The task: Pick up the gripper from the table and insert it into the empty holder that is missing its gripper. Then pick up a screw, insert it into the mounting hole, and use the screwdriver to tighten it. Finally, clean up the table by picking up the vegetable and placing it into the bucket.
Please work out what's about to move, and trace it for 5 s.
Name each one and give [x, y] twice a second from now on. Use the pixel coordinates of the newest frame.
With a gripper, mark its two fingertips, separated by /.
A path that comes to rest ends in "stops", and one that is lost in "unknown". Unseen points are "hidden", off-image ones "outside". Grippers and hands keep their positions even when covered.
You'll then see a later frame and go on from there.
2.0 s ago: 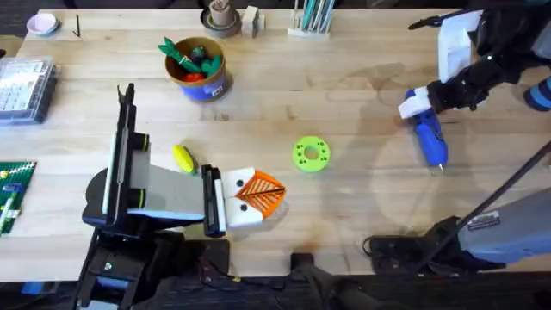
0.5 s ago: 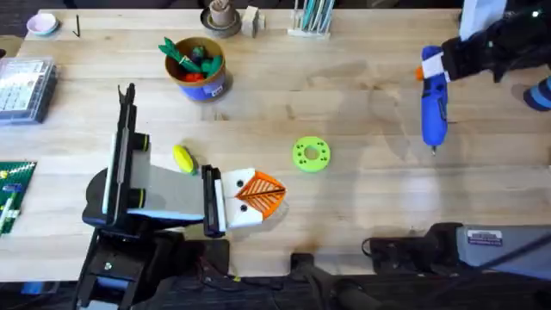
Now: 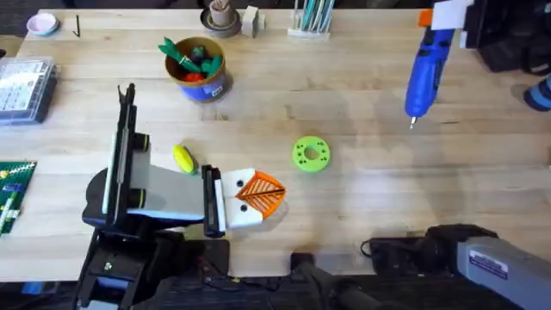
blue electric screwdriver: [430, 64] [387, 51] [289, 75] [231, 95] [212, 109] [215, 111] [216, 112] [212, 113] [214, 113] [214, 117] [222, 103]
right gripper: [420, 20]/[434, 21] [388, 0]/[403, 0] [268, 48]/[288, 25] [199, 86]/[221, 47] [177, 109]/[199, 63] [180, 111]/[201, 66] [182, 112]/[202, 66] [178, 115]/[197, 68] [179, 116]/[199, 69] [180, 120]/[199, 75] [188, 107]/[211, 57]

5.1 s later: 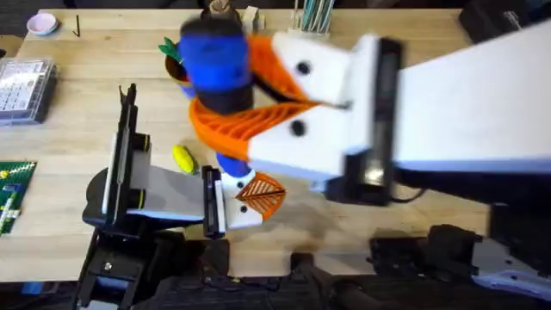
blue electric screwdriver: [224, 99] [261, 74] [299, 50] [336, 71] [319, 80] [313, 84] [313, 84] [313, 84] [313, 84] [315, 83] [328, 83]
yellow toy corn: [184, 159] [168, 159] [152, 159] [152, 159] [152, 159] [152, 159] [152, 159] [152, 159] [152, 159] [156, 159] [171, 159]
left gripper: [286, 189]/[286, 193] [273, 190]/[273, 193] [260, 190]/[260, 194] [260, 190]/[260, 194] [260, 190]/[260, 194] [257, 175]/[264, 212] [255, 165]/[266, 225] [255, 165]/[266, 225] [255, 165]/[266, 225] [257, 165]/[269, 225] [270, 165]/[282, 224]
right gripper: [189, 103]/[214, 53] [234, 70]/[256, 37] [279, 37]/[298, 22] [313, 60]/[332, 52] [290, 84]/[308, 48] [282, 78]/[308, 41] [306, 91]/[340, 59] [324, 112]/[361, 81] [328, 119]/[366, 91] [334, 124]/[373, 100] [347, 124]/[387, 99]

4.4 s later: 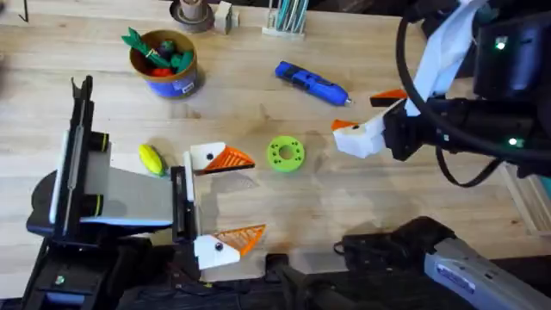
blue electric screwdriver: [313, 84] [325, 83] [338, 83] [346, 83] stops
yellow toy corn: [152, 159] [168, 159] [184, 159] [193, 159] stops
left gripper: [255, 165]/[266, 225] [267, 165]/[279, 224] [280, 165]/[292, 223] [288, 165]/[300, 223] [289, 165]/[300, 223] [290, 165]/[300, 224] [290, 165]/[300, 224] [290, 165]/[300, 224] [290, 165]/[300, 224] [290, 164]/[300, 222] [288, 161]/[300, 218]
right gripper: [331, 124]/[370, 100] [345, 124]/[384, 99] [358, 123]/[399, 98] [366, 123]/[408, 97] stops

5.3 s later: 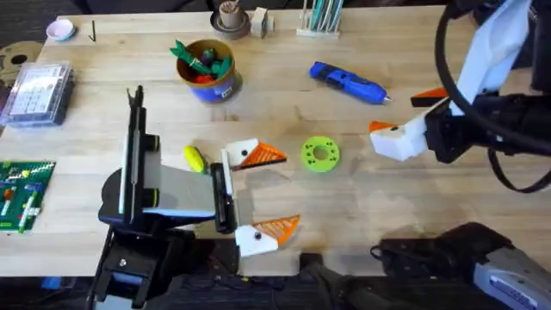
yellow toy corn: [195, 159] [195, 159] [195, 159] [195, 159] [195, 159] [195, 159] [193, 149] [190, 139] [187, 129] [192, 106] [197, 84]
left gripper: [288, 158]/[300, 215] [212, 116]/[260, 138] [146, 65]/[219, 81] [166, 100]/[227, 110] [177, 131]/[224, 129] [182, 158]/[212, 142] [181, 150]/[208, 135] [179, 142]/[204, 127] [178, 134]/[200, 120] [179, 112]/[203, 90] [179, 89]/[205, 61]
right gripper: [369, 126]/[411, 100] [369, 127]/[411, 101] [371, 133]/[412, 108] [371, 133]/[412, 108] [371, 133]/[412, 108] [371, 133]/[412, 108] [371, 135]/[412, 109] [372, 136]/[412, 110] stops

